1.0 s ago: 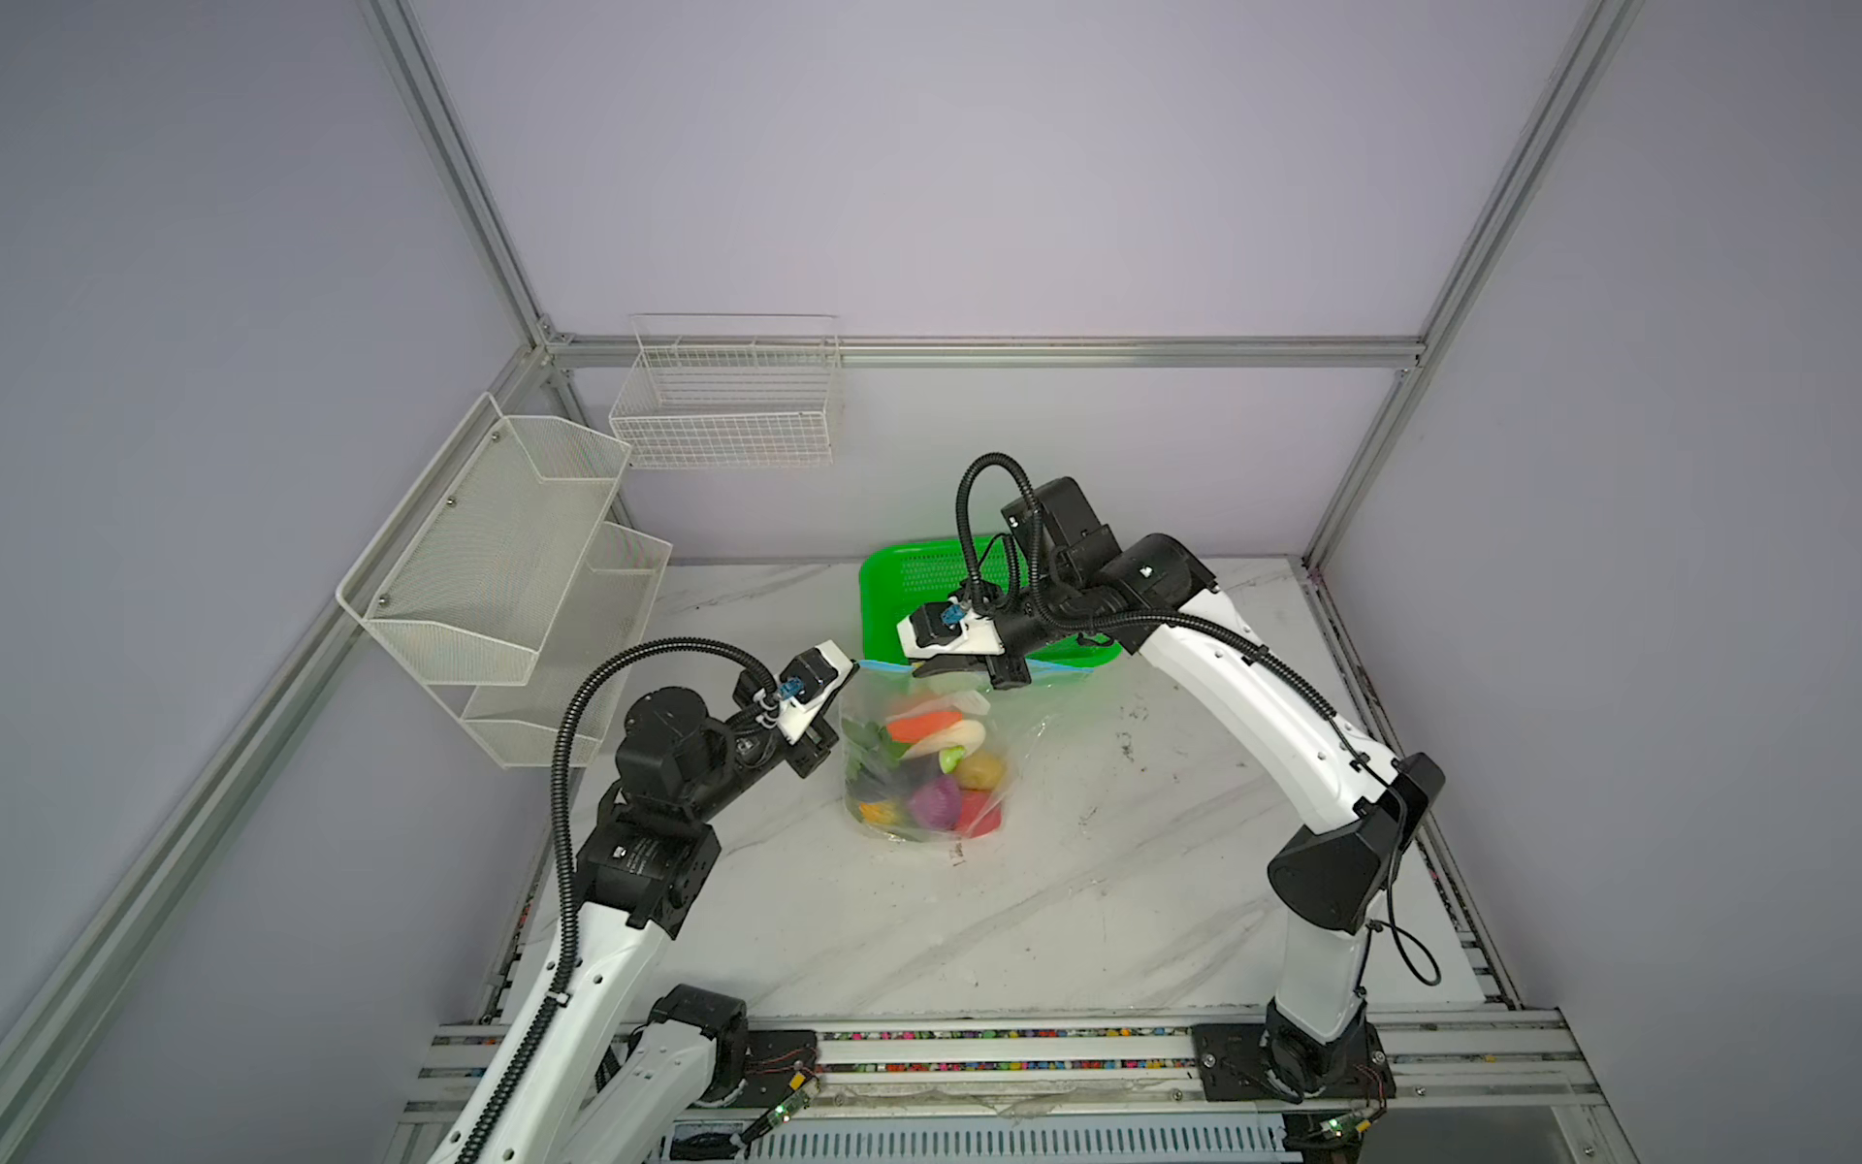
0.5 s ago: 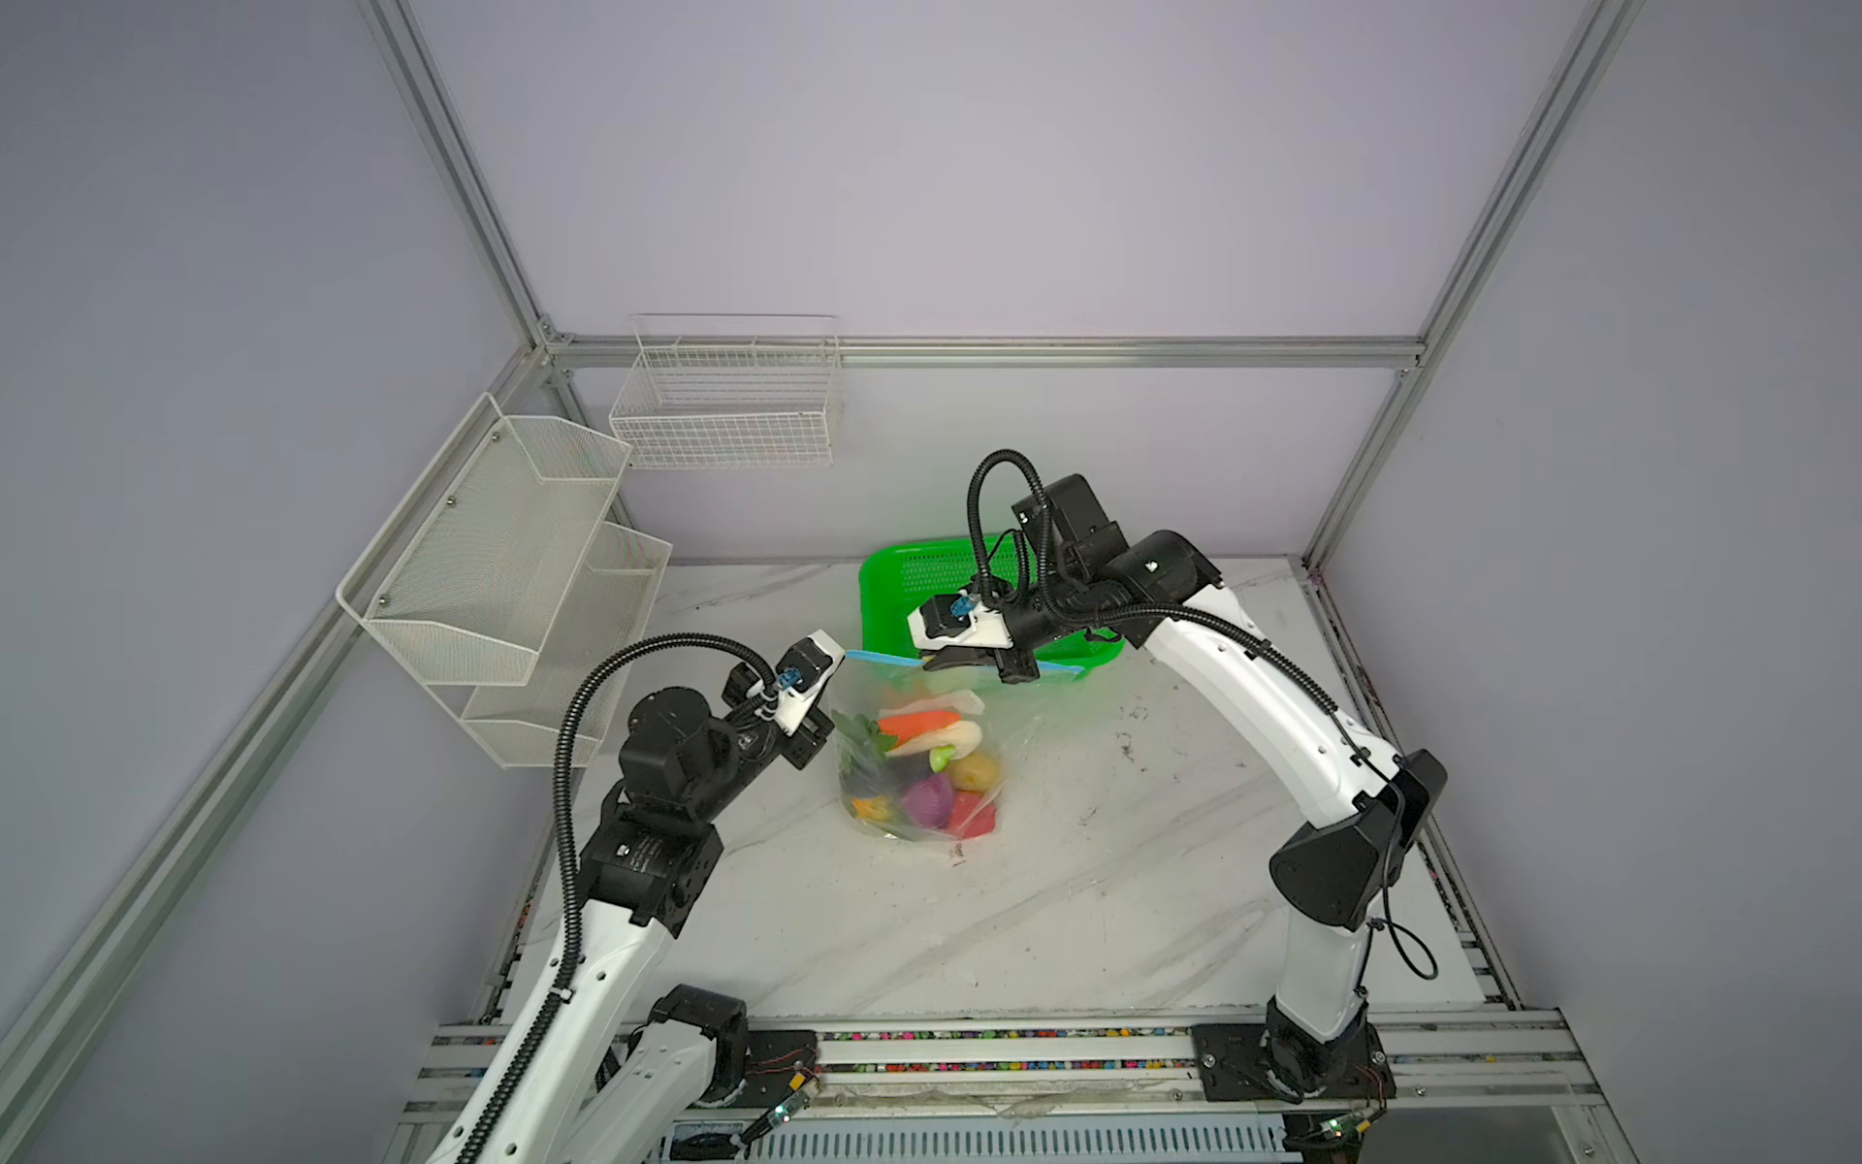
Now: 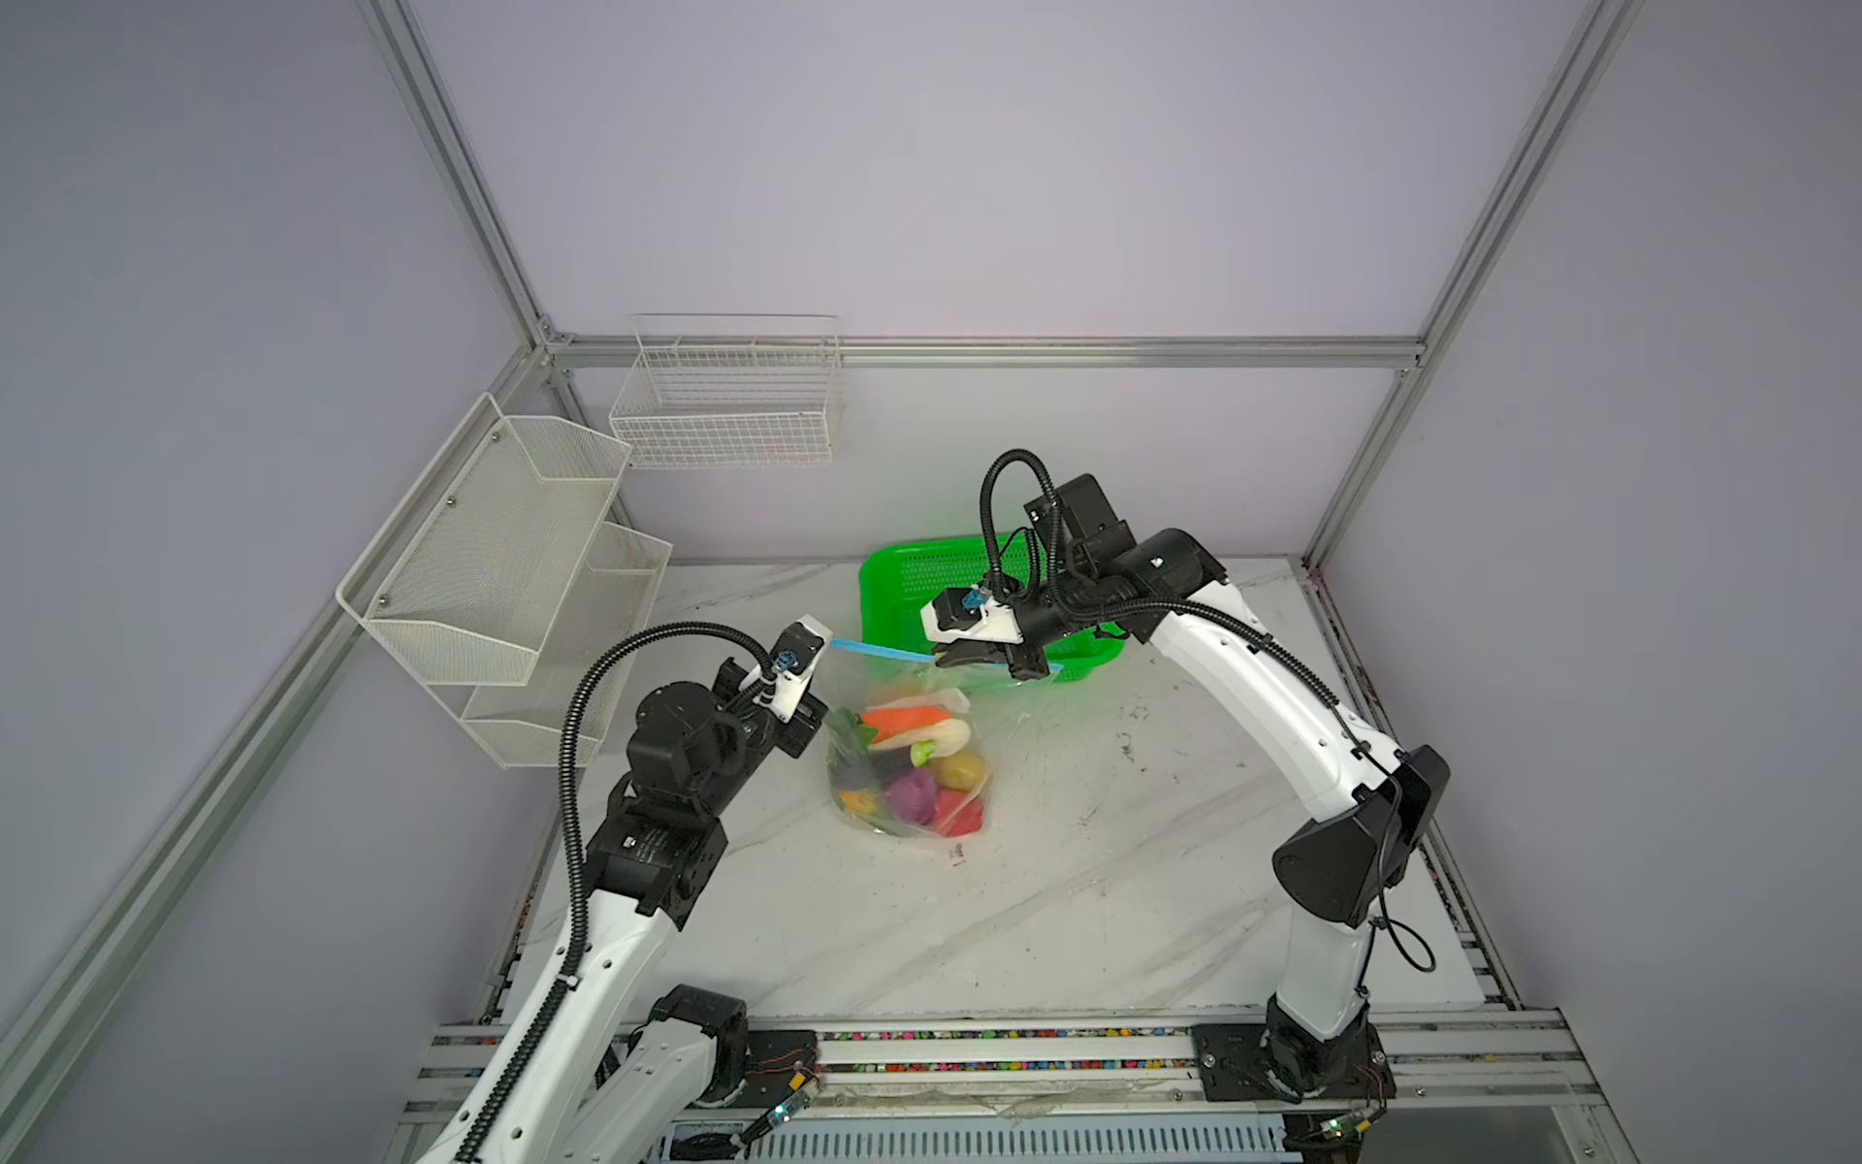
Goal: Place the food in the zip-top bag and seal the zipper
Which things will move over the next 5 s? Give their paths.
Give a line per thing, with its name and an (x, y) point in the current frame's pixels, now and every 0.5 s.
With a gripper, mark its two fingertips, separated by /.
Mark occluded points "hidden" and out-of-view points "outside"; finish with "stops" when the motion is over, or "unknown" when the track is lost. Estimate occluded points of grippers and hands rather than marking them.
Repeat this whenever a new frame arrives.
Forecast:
clear zip-top bag of vegetables: (916, 742) (899, 730) (884, 721) (874, 712) (871, 714) (875, 728) (872, 730) (882, 724) (901, 693) (873, 751) (899, 810)
robot's left gripper: (816, 644)/(818, 645) (795, 633)/(798, 634) (765, 624)/(767, 625) (755, 622)/(757, 623) (803, 628)/(805, 629) (817, 646)/(820, 647) (816, 645)/(818, 646) (816, 650)/(818, 652) (714, 630)/(809, 658) (660, 681)/(750, 671) (650, 701)/(741, 682)
robot's right gripper: (941, 662)/(939, 654) (952, 657)/(951, 650) (964, 657)/(962, 649) (979, 649)/(978, 641) (959, 679)/(949, 622) (909, 647)/(900, 601) (898, 663)/(893, 644) (903, 653)/(903, 650) (903, 623)/(904, 621) (855, 665)/(857, 665) (913, 724)/(915, 725)

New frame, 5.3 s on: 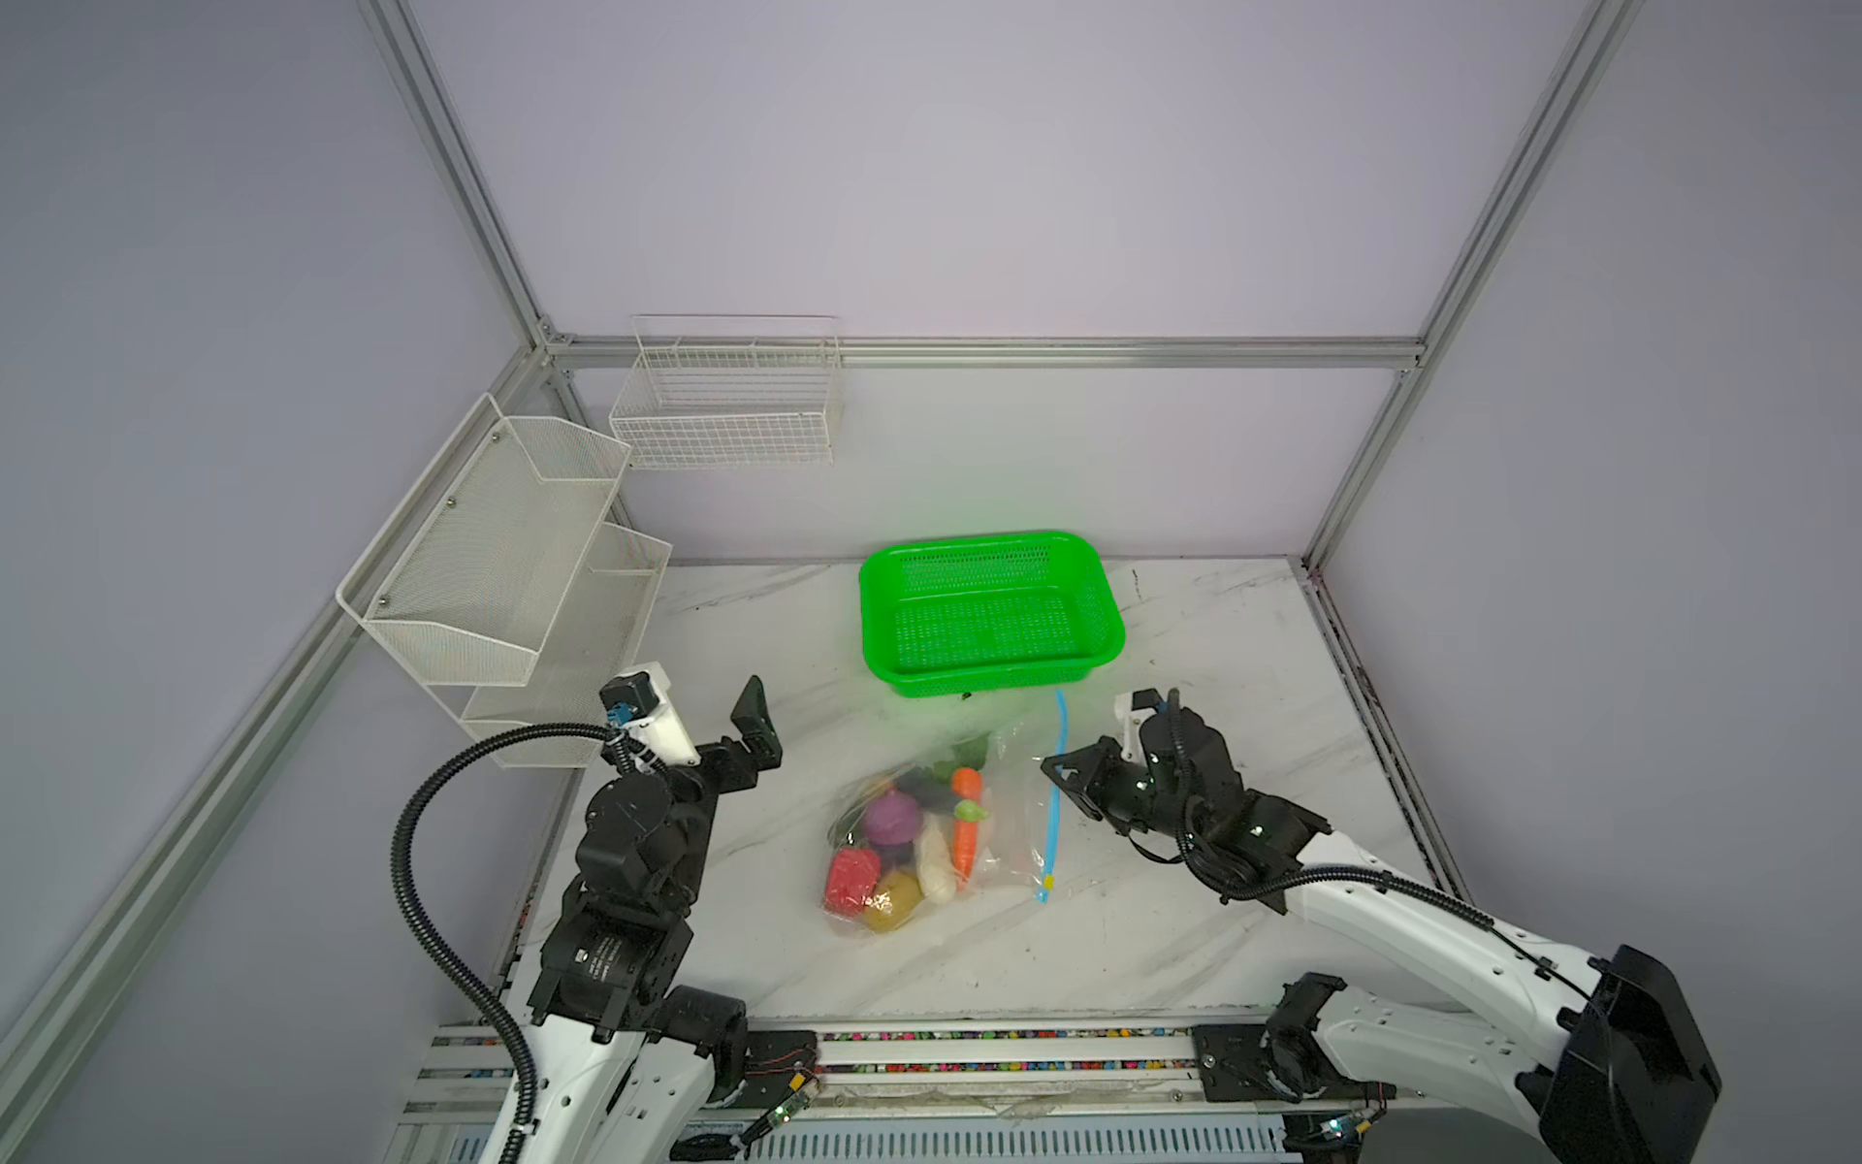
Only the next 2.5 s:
clear zip-top bag of vegetables: (940, 821) (985, 834) (995, 826) stops
robot's left gripper: (670, 696)/(759, 679) (707, 687)/(791, 676) (719, 698)/(800, 686) (691, 731)/(767, 718) (692, 722)/(763, 711) (701, 713)/(772, 702)
robot's right gripper: (1047, 763)/(1048, 764) (1091, 808)/(1092, 809) (1083, 763)/(1115, 778) (1141, 655)/(1210, 653) (1167, 666)/(1236, 668) (1179, 673)/(1246, 677)

